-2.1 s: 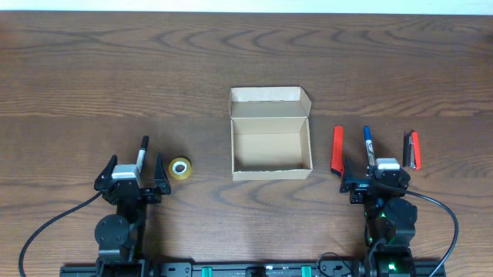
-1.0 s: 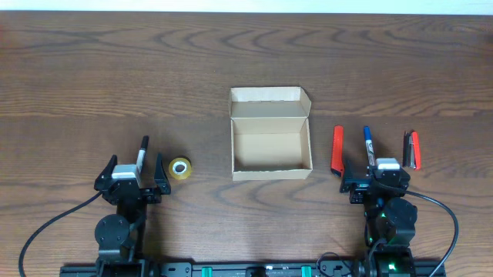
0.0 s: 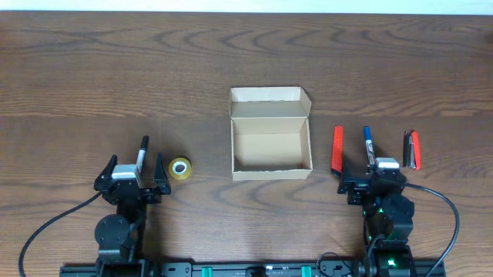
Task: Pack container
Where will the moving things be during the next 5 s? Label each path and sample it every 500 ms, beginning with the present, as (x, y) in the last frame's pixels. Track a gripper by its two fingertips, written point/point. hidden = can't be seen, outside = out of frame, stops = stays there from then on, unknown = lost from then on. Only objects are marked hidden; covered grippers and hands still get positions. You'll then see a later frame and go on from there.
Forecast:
red utility knife: (337, 151) (337, 151) (337, 151) (337, 151) (337, 151) (337, 151) (338, 136) (338, 113) (339, 89) (319, 97) (286, 126)
robot's right gripper: (345, 161)/(383, 163) (341, 140)/(380, 138) (342, 136)/(383, 134) (334, 132)/(370, 132) (330, 134)/(364, 137) (326, 143)/(359, 147) (333, 147)/(348, 149) (339, 147)/(339, 147) (345, 99)/(346, 99) (278, 127)/(279, 126) (267, 141)/(267, 140)

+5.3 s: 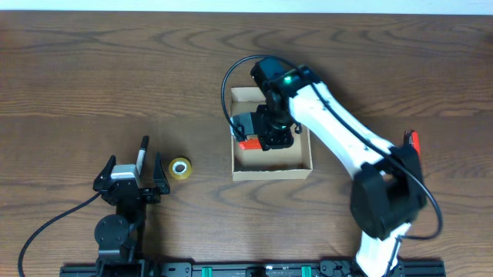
red utility knife: (266, 144) (269, 147) (272, 150) stops
blue-capped marker: hidden hidden (371, 152) (371, 152) (371, 152) (371, 152) (371, 152) (371, 152) (371, 152) (371, 151) (357, 117)
robot's right gripper: (263, 145)/(263, 144) (270, 152)/(269, 146) (266, 143)/(266, 121) (353, 91)/(396, 78) (358, 140)/(395, 142) (351, 156)/(383, 158) (352, 159)/(379, 160) (355, 159)/(383, 159) (357, 158)/(385, 158) (371, 156)/(372, 157) (361, 138)/(361, 138)

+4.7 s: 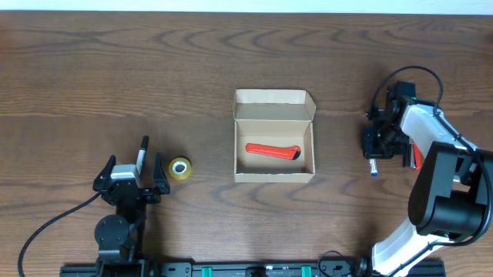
blue-capped marker: (371, 150) (347, 95) (281, 127) (268, 140) (267, 142) (268, 137) stops
robot's right gripper: (372, 156)/(372, 156) (346, 99)/(346, 99) (278, 134)/(278, 134) (275, 138)/(275, 138) (273, 144)/(273, 144) (275, 145)/(275, 139) (268, 118)/(268, 111) (401, 65)/(441, 58) (408, 117)/(451, 125) (408, 147)/(441, 160) (400, 148)/(430, 160)

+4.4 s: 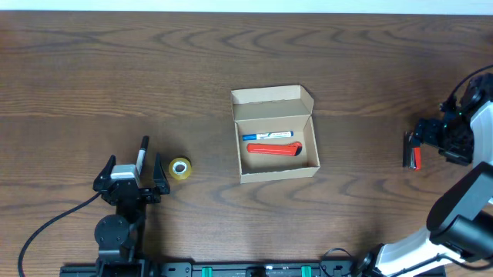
red and black stapler: (412, 150) (412, 150) (412, 150) (412, 150) (412, 150) (414, 151) (400, 134) (350, 65) (290, 123) (277, 135) (276, 139)
robot's right gripper: (412, 145)/(446, 158) (399, 149)/(430, 161) (401, 145)/(431, 156) (400, 146)/(429, 157) (399, 146)/(428, 157) (408, 152)/(416, 155) (398, 144)/(399, 145) (326, 87)/(327, 86) (288, 123)/(288, 122) (280, 138)/(280, 137) (278, 144)/(278, 143)

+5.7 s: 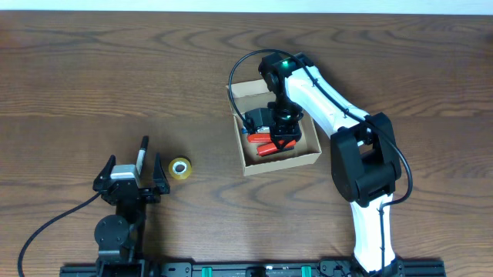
robot's left gripper: (115, 157)/(156, 154) (118, 160)/(158, 158) (95, 128)/(141, 120) (113, 142)/(153, 142) (109, 136)/(145, 133) (126, 159)/(159, 156) (122, 161)/(155, 158) (121, 162)/(155, 159) (116, 167)/(150, 164) (118, 167)/(152, 163) (129, 166)/(148, 163)
robot's right gripper: (278, 145)/(277, 136) (279, 87)/(292, 52) (371, 50)/(416, 23) (481, 54)/outside (477, 56)/outside (475, 59)/outside (473, 62)/outside stops

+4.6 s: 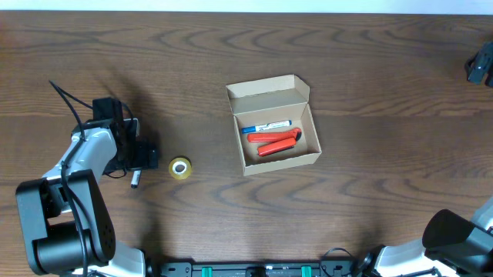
black-capped marker: (140, 162) (140, 162) (149, 146) (172, 135) (213, 133) (255, 131) hidden hidden (262, 129) stops
robot's left gripper: (119, 167)/(153, 163) (136, 165)/(145, 164) (152, 166)/(154, 165) (180, 95)/(181, 95) (275, 102)/(275, 103) (276, 121)/(277, 122) (264, 132)/(265, 133) (253, 122)/(261, 150) (249, 108)/(261, 141) (207, 81)/(234, 113) (116, 116)/(148, 117)

